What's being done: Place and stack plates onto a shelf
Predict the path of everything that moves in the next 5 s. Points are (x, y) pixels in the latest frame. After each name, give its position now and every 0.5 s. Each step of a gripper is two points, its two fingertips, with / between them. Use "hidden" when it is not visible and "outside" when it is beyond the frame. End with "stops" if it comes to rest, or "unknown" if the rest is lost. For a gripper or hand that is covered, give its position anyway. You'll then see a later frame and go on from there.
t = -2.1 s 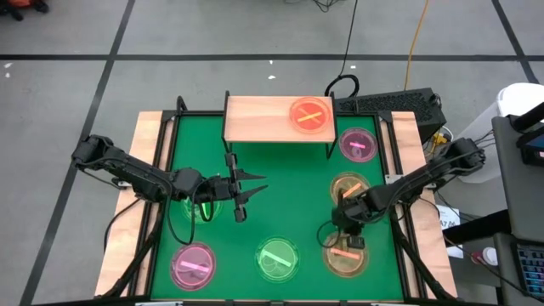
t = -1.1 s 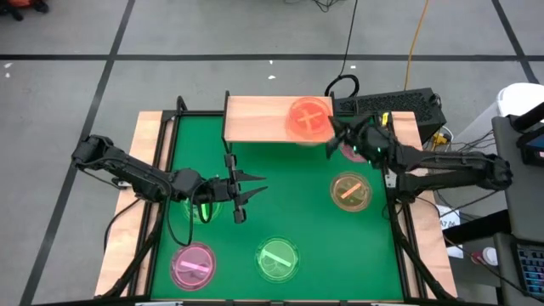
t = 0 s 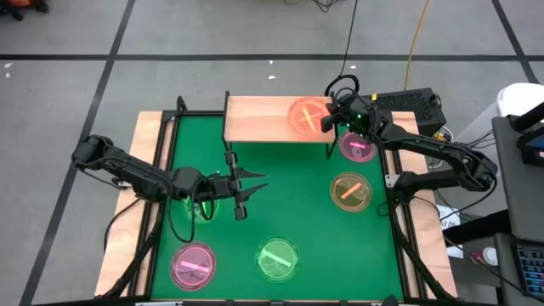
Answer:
robot's left gripper: (267, 176)/(268, 184) (267, 176)/(268, 184) (267, 175)/(269, 183) (267, 175)/(269, 183) (269, 178)/(270, 186) (259, 181)/(260, 188) (223, 208)/(224, 215) (206, 234)/(206, 240) (204, 243)/(203, 249) stops
robot's right gripper: (326, 104)/(327, 103) (319, 107)/(325, 103) (306, 141)/(307, 139) (312, 129)/(312, 129) (310, 138)/(310, 138) (327, 160)/(327, 160) (335, 162)/(335, 162) stops

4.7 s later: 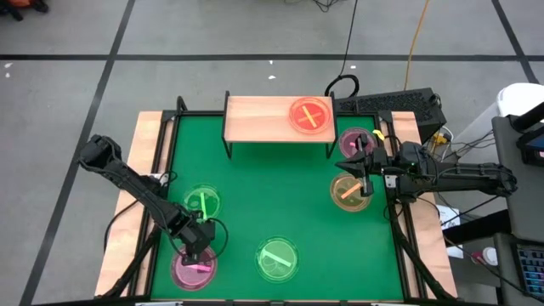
pink translucent plate: (194, 267) (193, 266) (191, 266) (202, 248) (231, 206) (260, 163) (287, 126) (303, 107) (305, 105) (308, 110) (309, 116)
robot's left gripper: (202, 243)/(202, 249) (207, 238)/(206, 244) (203, 237)/(202, 243) (204, 243)/(204, 243) (220, 222)/(220, 222) (250, 160)/(250, 161) (269, 109)/(270, 110) (294, 87)/(295, 88) (297, 88)/(297, 89) (300, 89)/(301, 89) (300, 90)/(302, 93)

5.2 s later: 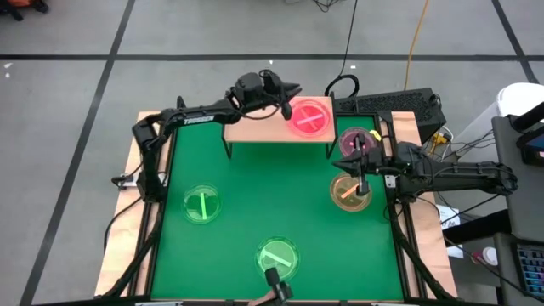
robot's left gripper: (299, 85)/(301, 89) (296, 113)/(296, 119) (282, 155)/(281, 161) (260, 167)/(261, 173) (250, 161)/(251, 167) stops
robot's right gripper: (332, 162)/(332, 162) (326, 169)/(326, 169) (320, 173)/(320, 173) (341, 167)/(341, 167) (349, 162)/(349, 162) (342, 160)/(343, 159) (340, 163)/(342, 160) (348, 158)/(351, 155) stops

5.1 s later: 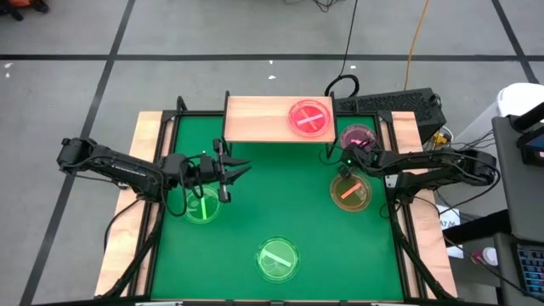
pink translucent plate: (359, 141) (361, 141) (359, 132) (342, 117) (309, 105) (269, 109) (260, 114) (260, 116) stops
robot's left gripper: (251, 162)/(251, 167) (251, 162)/(251, 167) (251, 162)/(251, 167) (251, 162)/(251, 167) (249, 157)/(250, 162) (239, 147)/(241, 152) (235, 145)/(238, 150) (236, 146)/(238, 150) (237, 149)/(239, 154) (244, 159)/(245, 163) (258, 174)/(259, 179)
robot's right gripper: (351, 155)/(354, 154) (348, 152)/(348, 152) (348, 141)/(348, 141) (340, 126)/(340, 126) (302, 115)/(302, 115) (258, 125)/(258, 125) (250, 128)/(250, 128) (249, 133)/(249, 131) (250, 139)/(251, 133) (287, 143)/(288, 137) (313, 152)/(315, 147)

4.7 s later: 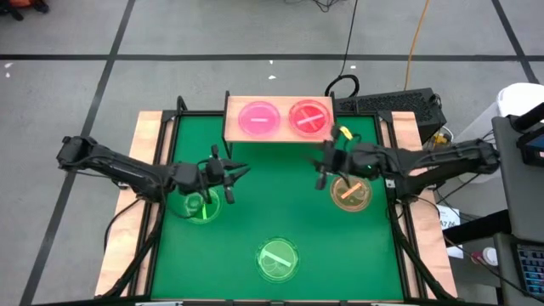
green translucent plate: (277, 259) (277, 259) (277, 259) (277, 259) (277, 259) (277, 259) (277, 259) (277, 259) (277, 259) (273, 261) (283, 242)
robot's left gripper: (250, 164)/(251, 169) (261, 183)/(261, 187) (256, 205)/(256, 209) (261, 217)/(260, 221) (266, 231)/(266, 234) (265, 238)/(264, 242) (266, 235)/(265, 239) (268, 236)/(268, 240) (267, 238)/(267, 242) (270, 241)/(270, 243) (282, 224)/(282, 224)
robot's right gripper: (299, 153)/(301, 146) (319, 153)/(321, 147) (324, 153)/(327, 147) (323, 159)/(325, 153) stops

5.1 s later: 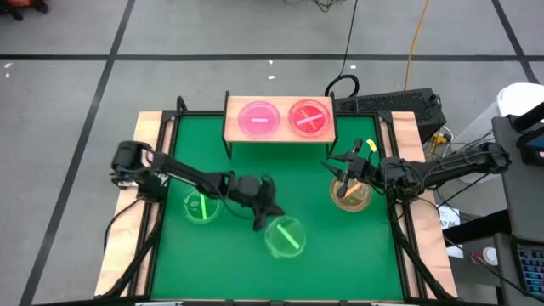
green translucent plate: (286, 237) (276, 194) (267, 152) (260, 118) stops
robot's left gripper: (284, 215)/(284, 215) (264, 122)/(264, 122) (243, 99)/(243, 100) (242, 100)/(247, 104) (234, 96)/(238, 101) (234, 146)/(235, 154) (228, 152)/(230, 159) stops
robot's right gripper: (322, 162)/(324, 157) (322, 162)/(324, 157) (322, 163)/(323, 157) (321, 163)/(323, 157) (323, 161)/(325, 155) (322, 169)/(324, 164) (328, 196)/(329, 191) (339, 202)/(340, 197) (336, 200)/(337, 196) (334, 208)/(335, 203) (335, 206)/(336, 202)

